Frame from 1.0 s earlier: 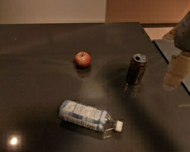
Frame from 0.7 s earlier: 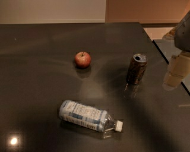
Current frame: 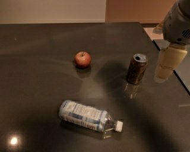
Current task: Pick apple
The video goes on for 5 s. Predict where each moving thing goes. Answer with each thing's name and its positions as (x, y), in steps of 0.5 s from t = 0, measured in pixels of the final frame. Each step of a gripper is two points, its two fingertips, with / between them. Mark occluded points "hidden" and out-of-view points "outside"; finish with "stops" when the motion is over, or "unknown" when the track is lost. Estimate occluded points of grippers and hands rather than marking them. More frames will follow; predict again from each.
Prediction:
robot gripper: (159, 81)/(154, 31) (145, 73)/(141, 27) (130, 67)/(129, 26) (119, 67)/(120, 28) (108, 67)/(111, 31) (101, 70)/(103, 37) (97, 71)/(99, 40) (94, 71)/(96, 42) (91, 70)/(94, 42) (87, 70)/(91, 44) (85, 71)/(88, 45)

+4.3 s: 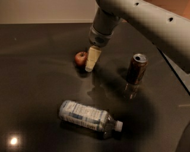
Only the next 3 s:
red apple: (83, 60) (83, 60) (83, 60) (83, 60) (84, 59) (83, 54) (82, 48)
robot gripper: (88, 70)/(91, 43) (86, 71)/(89, 45) (83, 71)/(86, 46) (82, 70)/(85, 49) (84, 67)/(85, 54) (83, 63)/(85, 49) (84, 57)/(85, 43)

